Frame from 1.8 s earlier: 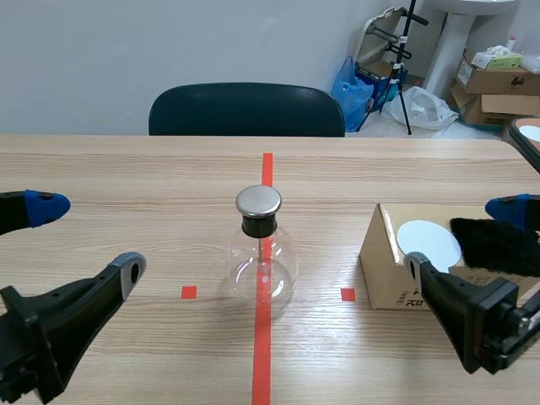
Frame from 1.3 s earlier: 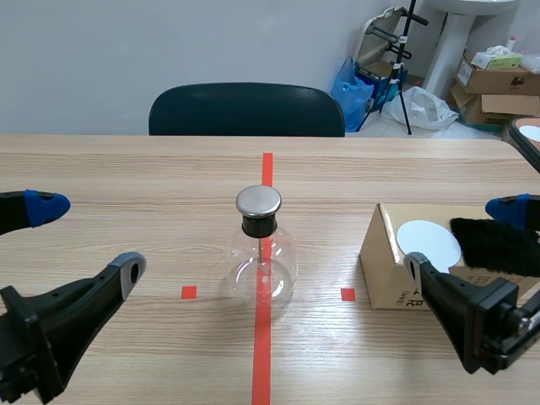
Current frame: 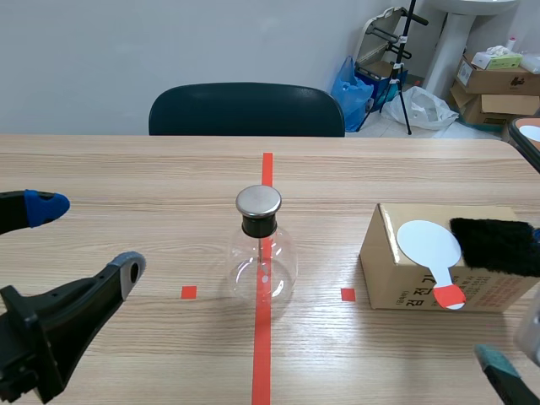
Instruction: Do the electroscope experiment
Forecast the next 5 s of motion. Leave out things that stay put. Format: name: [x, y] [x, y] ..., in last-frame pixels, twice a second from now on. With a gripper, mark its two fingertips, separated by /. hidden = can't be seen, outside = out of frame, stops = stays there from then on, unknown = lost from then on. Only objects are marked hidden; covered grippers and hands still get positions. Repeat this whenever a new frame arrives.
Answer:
robot's right gripper: [481, 355]/[535, 251] [489, 360]/[534, 257] [452, 375]/[482, 290] [442, 351]/[471, 276] [429, 325]/[458, 255] [429, 322]/[459, 252] [429, 322]/[458, 252] [441, 295]/[446, 283] [443, 288]/[444, 287] stops

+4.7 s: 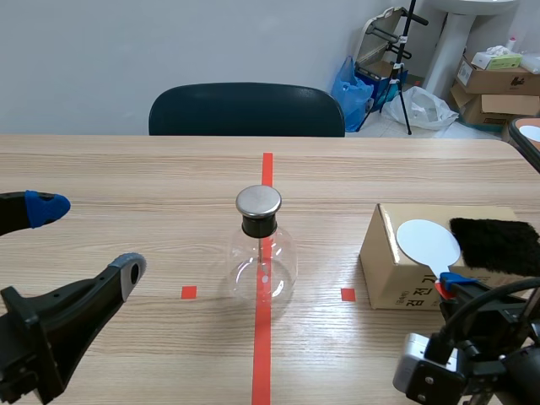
white round paddle with red-taped handle: [433, 253] [433, 253] [433, 253] [433, 253] [433, 252] [432, 251] [432, 251] [434, 245] [439, 212] [416, 172] [384, 163]
robot's left gripper: [71, 208]/[138, 255] [71, 208]/[138, 255] [71, 208]/[138, 255] [71, 208]/[138, 255] [71, 208]/[138, 255] [71, 208]/[138, 255] [79, 214]/[129, 249] [72, 242]/[72, 242] [109, 253]/[109, 253] [176, 285]/[176, 285] [202, 288]/[202, 288]
robot's right gripper: [443, 288]/[444, 287] [443, 288]/[444, 287] [443, 288]/[444, 287] [443, 288]/[444, 287] [443, 288]/[444, 287] [443, 285]/[443, 284] [443, 285]/[443, 283] [446, 283]/[446, 282] [457, 229]/[458, 228] [421, 196]/[422, 195] [385, 186]/[385, 185]

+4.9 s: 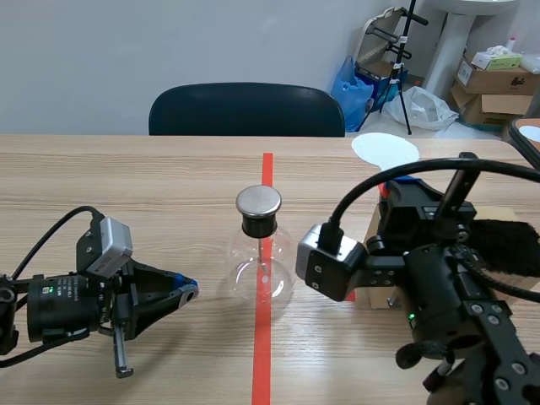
white round paddle with red-taped handle: [387, 160] [370, 174] [363, 171] [362, 171] [362, 171] [362, 171] [362, 171] [362, 171] [362, 171] [362, 171] [345, 174]
robot's left gripper: [196, 288]/[196, 288] [212, 269]/[212, 269] [212, 268]/[212, 268] [212, 268]/[212, 268] [212, 270]/[212, 270] [212, 274]/[212, 274] stops
robot's right gripper: [390, 187]/[391, 186] [372, 201]/[372, 199] [365, 198]/[365, 197] stops

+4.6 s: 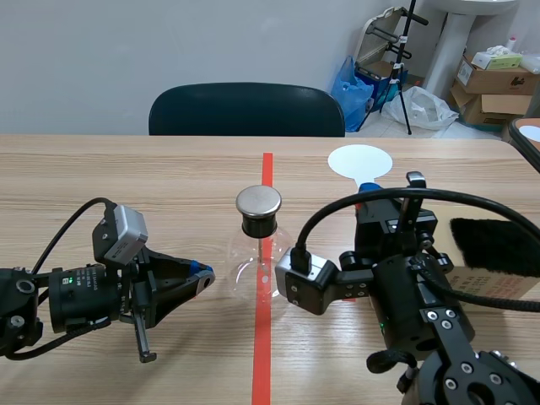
white round paddle with red-taped handle: [362, 171] [341, 174] [301, 184] [265, 197] [259, 199] [259, 199] [311, 186] [363, 173] [378, 168] [333, 176] [285, 189]
robot's right gripper: [365, 198]/[365, 197] [362, 198]/[362, 197] [310, 211]/[310, 210] [277, 227]/[277, 226] [277, 227]/[277, 226] [278, 226]/[278, 225] [332, 204]/[332, 202] [378, 195]/[378, 194] [386, 194]/[386, 193] [335, 203]/[335, 202] [287, 221]/[287, 220]

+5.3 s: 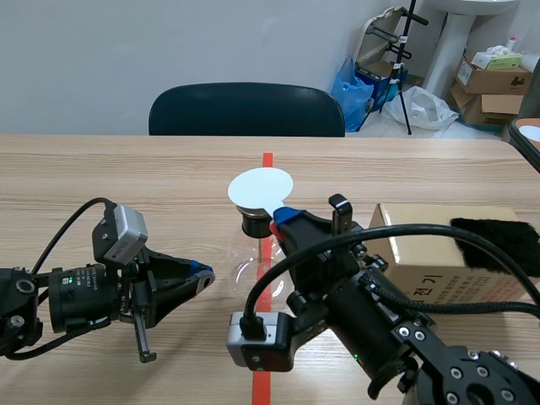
white round paddle with red-taped handle: [265, 197] [265, 197] [271, 194] [319, 183] [367, 172] [386, 167] stops
robot's right gripper: [282, 224]/[282, 223] [282, 224]/[282, 223] [286, 222]/[286, 221] [351, 199]/[351, 198] [386, 194]/[386, 193] stops

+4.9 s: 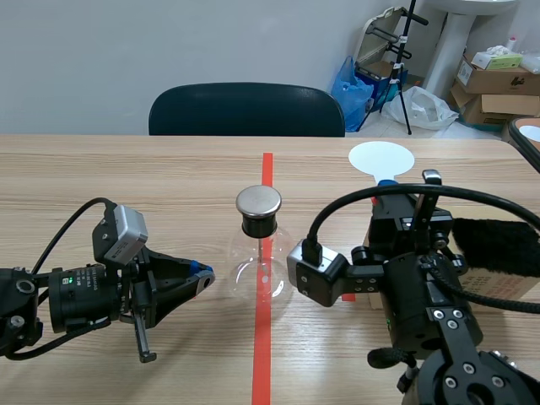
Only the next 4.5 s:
white round paddle with red-taped handle: [382, 168] [382, 168] [382, 168] [412, 172] [442, 176] [470, 187] [493, 224] [516, 261] [522, 260] [528, 259]
robot's left gripper: [212, 274]/[212, 274] [212, 274]/[212, 274] [212, 274]/[212, 274] [212, 274]/[212, 274] [212, 274]/[212, 274] [171, 263]/[171, 263] [74, 252]/[74, 252] [71, 294]/[71, 294] [47, 208]/[52, 331] [53, 220]/[64, 332]
robot's right gripper: [383, 195]/[383, 193] [383, 195]/[383, 193] [383, 195]/[383, 193] [382, 195]/[382, 194] [424, 190]/[425, 188] [491, 218]/[492, 217] [522, 287]/[523, 286] [531, 295]/[532, 294] [519, 291]/[520, 290] [535, 294]/[536, 293]

